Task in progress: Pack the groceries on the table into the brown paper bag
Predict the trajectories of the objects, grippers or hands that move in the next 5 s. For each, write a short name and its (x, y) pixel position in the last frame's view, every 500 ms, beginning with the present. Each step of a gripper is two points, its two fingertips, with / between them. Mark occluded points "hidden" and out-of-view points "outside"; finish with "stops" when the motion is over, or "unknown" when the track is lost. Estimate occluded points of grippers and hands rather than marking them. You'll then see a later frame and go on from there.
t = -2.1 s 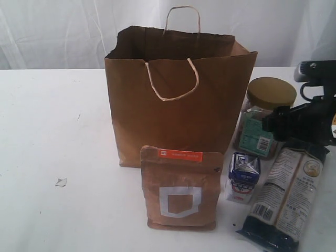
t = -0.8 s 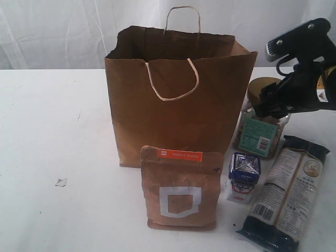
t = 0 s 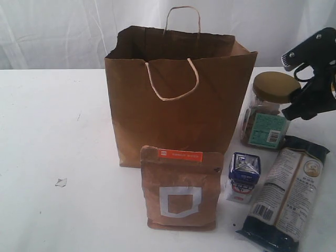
clear jar with gold lid: (269, 110) (269, 110) (269, 110) (269, 110) (268, 107) (267, 106) (267, 106) (264, 104) (261, 102) (264, 99) (265, 97)
robot's right gripper: (296, 100)/(329, 81) (276, 109)/(315, 107) (250, 135)/(289, 134) (247, 132)/(288, 128) (243, 131)/(282, 127) (248, 126)/(288, 126) (256, 128)/(296, 126) (244, 121)/(284, 118) (244, 116)/(281, 114) (269, 108)/(308, 106) (280, 105)/(320, 103)

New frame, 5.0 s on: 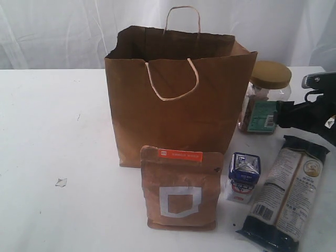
clear jar with gold lid: (265, 97) (265, 97) (265, 97) (265, 97) (264, 97) (264, 97) (279, 73) (304, 34) (289, 2) (218, 9) (185, 27)
robot's right gripper: (280, 105)/(320, 103) (245, 112)/(286, 109) (250, 110)/(292, 106) (244, 102)/(285, 98) (241, 105)/(280, 102) (242, 107)/(276, 104) (251, 100)/(288, 97) (287, 35)/(334, 35) outside (202, 20)/outside (178, 36)/(208, 3)

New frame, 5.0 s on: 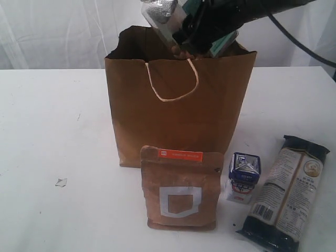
clear jar with gold lid: (185, 27) (184, 36) (192, 33) (192, 33) (192, 33) (193, 31) (194, 31) hidden hidden hidden hidden
robot's right gripper: (178, 36)/(208, 3) (181, 55)/(202, 18) (196, 58)/(210, 16) (197, 60)/(210, 17) (196, 57)/(209, 15) (194, 54)/(210, 10) (194, 54)/(210, 11) (190, 48)/outside (200, 48)/outside (259, 26)/outside (328, 77)/outside

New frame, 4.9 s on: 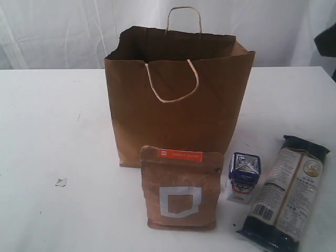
brown pouch with orange label: (182, 188) (182, 188) (182, 188) (182, 188) (184, 196) (195, 208) (209, 221) (217, 229) (217, 229) (216, 228) (226, 180)
robot's right gripper: (324, 46)/outside (265, 193)/(292, 131) (208, 178)/(225, 123) (179, 188)/(191, 135) (186, 179)/(186, 177) (204, 145)/(204, 145) (223, 125)/(224, 123) (215, 176)/(230, 137) (200, 221)/(209, 177) (203, 230)/(208, 208) (226, 164)/(229, 158)

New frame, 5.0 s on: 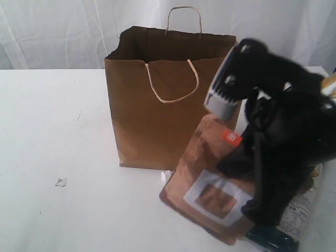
brown pouch with orange label: (226, 180) (249, 30) (242, 9) (290, 4) (265, 2) (228, 4) (203, 16) (196, 29) (197, 41) (201, 49) (201, 49)
robot's right gripper: (226, 164)/(229, 158) (269, 0)/outside outside outside outside outside outside (195, 12)/(197, 7) (188, 12)/outside outside outside

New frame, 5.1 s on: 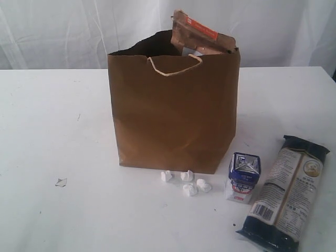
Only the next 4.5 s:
small blue and white carton: (243, 177) (243, 177) (243, 177) (243, 177) (243, 175) (243, 161) (255, 104) (262, 8) (217, 5) (171, 26)
robot's right gripper: outside (248, 134)/(292, 139) (235, 152)/(277, 158) (227, 159)/(267, 164) (223, 173)/(260, 176) (226, 170)/(252, 170) (242, 90)/(272, 92) outside outside (153, 20)/(180, 10)

